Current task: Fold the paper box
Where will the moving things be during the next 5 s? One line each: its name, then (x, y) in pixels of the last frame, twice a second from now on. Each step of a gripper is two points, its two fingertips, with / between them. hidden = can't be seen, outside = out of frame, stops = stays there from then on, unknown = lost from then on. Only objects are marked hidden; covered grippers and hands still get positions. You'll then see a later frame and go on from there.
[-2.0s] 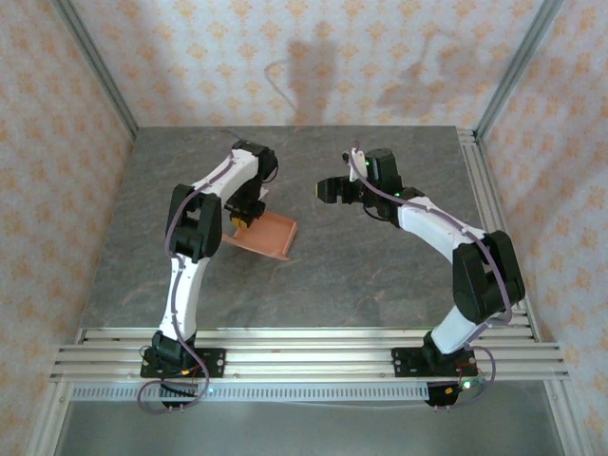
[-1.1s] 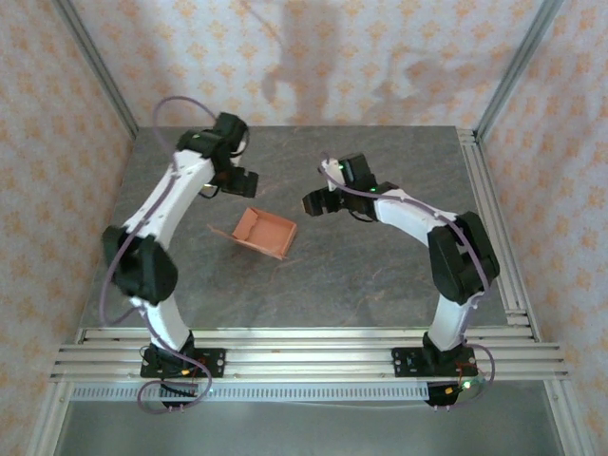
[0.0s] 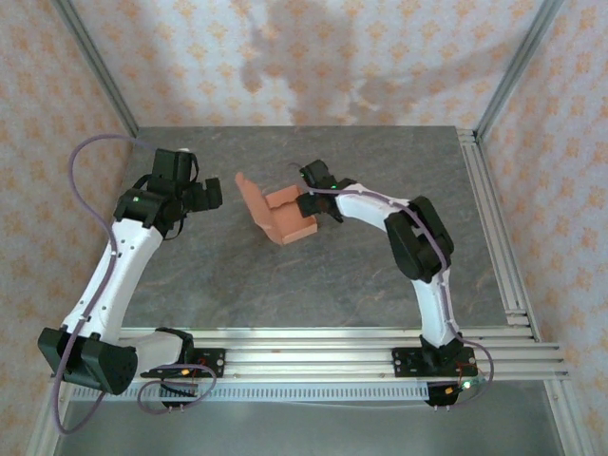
pink paper box: (279, 212) (296, 204) (306, 198) (308, 198) (309, 198) (310, 197) (312, 192) (312, 185) (309, 181) stops
robot's left gripper: (171, 195)/(210, 190) (191, 197)/(227, 192) (214, 224)/(247, 216) (215, 224)/(247, 216) (220, 224)/(252, 217) (220, 226)/(252, 218) (220, 227)/(251, 219) (238, 223)/(258, 210) (291, 203)/(302, 197) (292, 203)/(303, 195) (287, 208)/(301, 200)
robot's right gripper: (306, 205)/(329, 196) (336, 207)/(361, 202) (325, 183)/(338, 180) (333, 198)/(338, 197) (338, 205)/(350, 203) (335, 205)/(341, 203) (338, 206)/(340, 205) (335, 185)/(337, 184) (315, 178)/(317, 178) (307, 189)/(309, 188) (309, 191)/(310, 190)

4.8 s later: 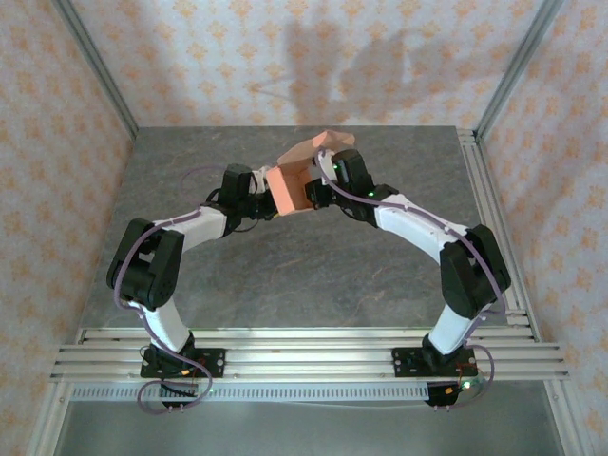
pink paper box: (305, 175) (305, 186) (320, 196) (326, 206) (328, 204) (331, 203) stops
robot's left gripper: (289, 205)/(301, 197) (277, 212)/(292, 203) (250, 212)/(267, 202) (242, 218)/(263, 209) (246, 214)/(268, 209) (253, 194)/(277, 194) (253, 197)/(277, 197) (247, 202)/(271, 201) (243, 200)/(267, 199) stops
robot's right gripper: (306, 189)/(308, 189) (324, 192)/(325, 192) (343, 205)/(344, 205) (350, 222)/(352, 222) (344, 210)/(363, 209) (352, 212)/(361, 212) (357, 218)/(357, 218) (355, 217)/(355, 217) (357, 217)/(358, 217) (359, 217)/(359, 217) (353, 222)/(365, 221)

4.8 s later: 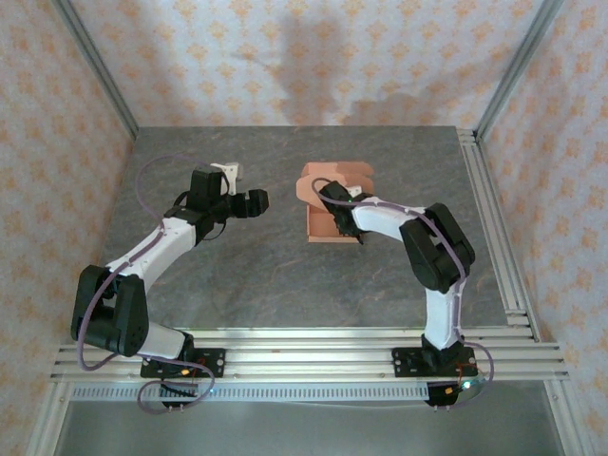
robot's left gripper: (241, 199)/(265, 198) (246, 198)/(270, 198) (275, 170)/(294, 181) (293, 176)/(304, 188) (298, 175)/(303, 182) (299, 179)/(303, 185) (300, 183)/(301, 185) (300, 186)/(300, 187) (299, 194)/(299, 194) stops
robot's right gripper: (356, 223)/(364, 222) (350, 214)/(371, 213) (357, 202)/(379, 202) (356, 206)/(378, 205) (357, 208)/(378, 207) (357, 209)/(378, 208) (357, 209)/(379, 208) (357, 210)/(379, 208) (368, 197)/(392, 193) (371, 199)/(393, 191) (369, 193)/(384, 180)

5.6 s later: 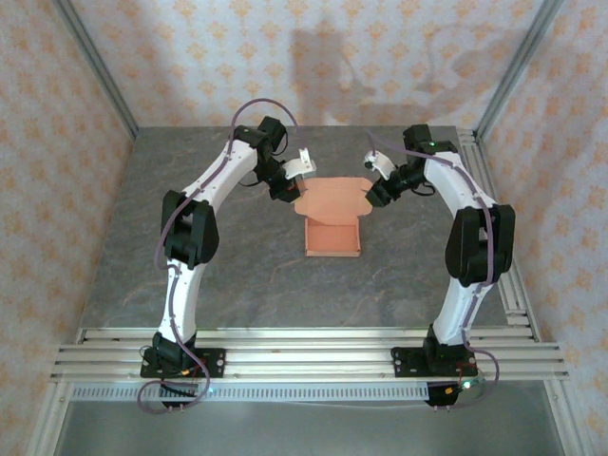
pink paper box: (333, 215) (333, 215) (332, 209) (332, 201) (334, 193) (337, 192) (338, 194) (338, 197) (337, 199) stops
robot's left gripper: (299, 199)/(299, 199) (299, 199)/(299, 199) (299, 193)/(299, 193) (307, 184)/(307, 184) (309, 174)/(309, 174) (314, 178)/(314, 178) (317, 179)/(318, 179) (317, 180)/(318, 180) (318, 184)/(318, 184) stops
robot's right gripper: (366, 200)/(372, 192) (367, 198)/(367, 198) (364, 195)/(364, 195) (370, 184)/(370, 184) (367, 181)/(367, 181) (368, 178)/(368, 178) (369, 182)/(369, 182) (367, 186)/(367, 186) (366, 191)/(366, 191) (366, 195)/(366, 195) (365, 197)/(365, 197)

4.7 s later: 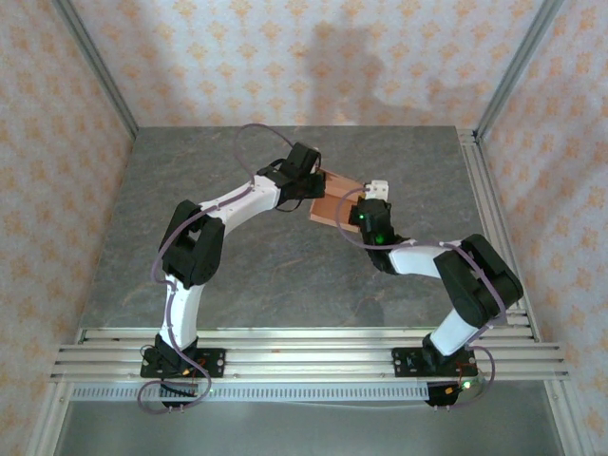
pink paper box: (337, 202) (337, 204) (339, 205) (340, 206) (339, 209) (336, 209) (337, 214) stops
robot's left gripper: (319, 187)/(319, 187) (319, 187)/(319, 187) (320, 189)/(320, 189) (320, 193)/(320, 193) (316, 199)/(317, 199) (313, 211)/(313, 211) (314, 208)/(314, 208) (314, 208)/(314, 208) (306, 213)/(318, 213) (273, 216)/(294, 218) (273, 202)/(301, 198)
robot's right gripper: (365, 196)/(365, 196) (366, 196)/(366, 196) (368, 193)/(368, 193) (367, 198)/(367, 198) (364, 205)/(364, 205) (358, 216)/(358, 216) (346, 211)/(369, 209) (359, 191)/(386, 193) (361, 192)/(385, 203) (352, 207)/(378, 216) (351, 214)/(372, 220)

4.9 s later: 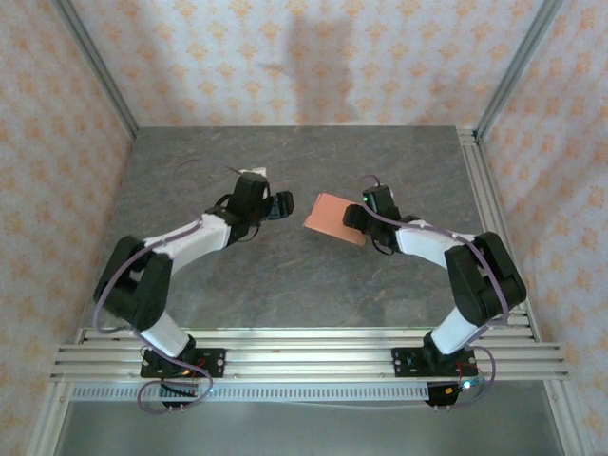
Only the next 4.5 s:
pink paper box: (338, 219) (338, 218) (338, 218) (338, 217) (338, 217) (338, 216) (337, 214) (336, 211) (335, 210) (338, 201)
robot's left gripper: (264, 203)/(289, 200) (298, 209)/(317, 205) (307, 212)/(314, 210) (311, 213)/(314, 212) (311, 212)/(312, 212) (311, 212)/(311, 212) (309, 213)/(309, 213) (307, 213)/(308, 213) (296, 217)/(312, 211) (278, 193)/(307, 196)
robot's right gripper: (351, 215)/(372, 222) (351, 207)/(369, 215) (345, 205)/(363, 212) (352, 203)/(370, 212) (357, 197)/(374, 209) (353, 202)/(370, 215) (351, 206)/(366, 220) (347, 197)/(355, 209) (348, 199)/(353, 206) (350, 192)/(355, 200)

